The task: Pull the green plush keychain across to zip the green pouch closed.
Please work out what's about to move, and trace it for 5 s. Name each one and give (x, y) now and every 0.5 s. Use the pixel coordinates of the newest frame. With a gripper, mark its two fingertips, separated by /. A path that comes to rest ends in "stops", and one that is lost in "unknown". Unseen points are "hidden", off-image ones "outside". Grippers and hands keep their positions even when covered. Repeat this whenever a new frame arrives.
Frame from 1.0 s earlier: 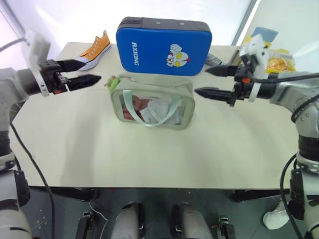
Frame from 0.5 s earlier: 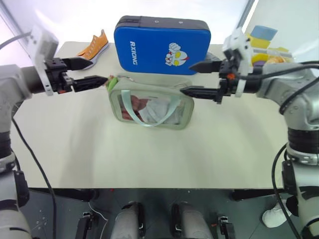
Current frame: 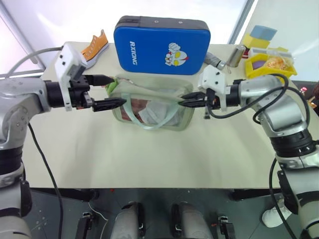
green plush keychain: (112, 87) (113, 90) (113, 92) (114, 92) (115, 92) (118, 76) (145, 78) (150, 79) (150, 79) (151, 77) (152, 77)
left gripper: (115, 80)/(127, 101) (112, 77)/(125, 97) (101, 77)/(117, 93) (95, 79)/(111, 92) (105, 87)/(117, 100) (115, 70)/(116, 74) (143, 69)/(146, 75) (121, 74)/(129, 94) (117, 89)/(124, 102) (118, 93)/(123, 97) (119, 92)/(125, 96)
right gripper: (180, 97)/(178, 103) (186, 94)/(184, 106) (191, 93)/(188, 102) (193, 95)/(189, 101) (193, 95)/(189, 101) (191, 95)/(187, 101) (189, 95)/(185, 100) (189, 95)/(185, 100) (188, 94)/(184, 101) (178, 86)/(175, 99) (150, 76)/(146, 88)

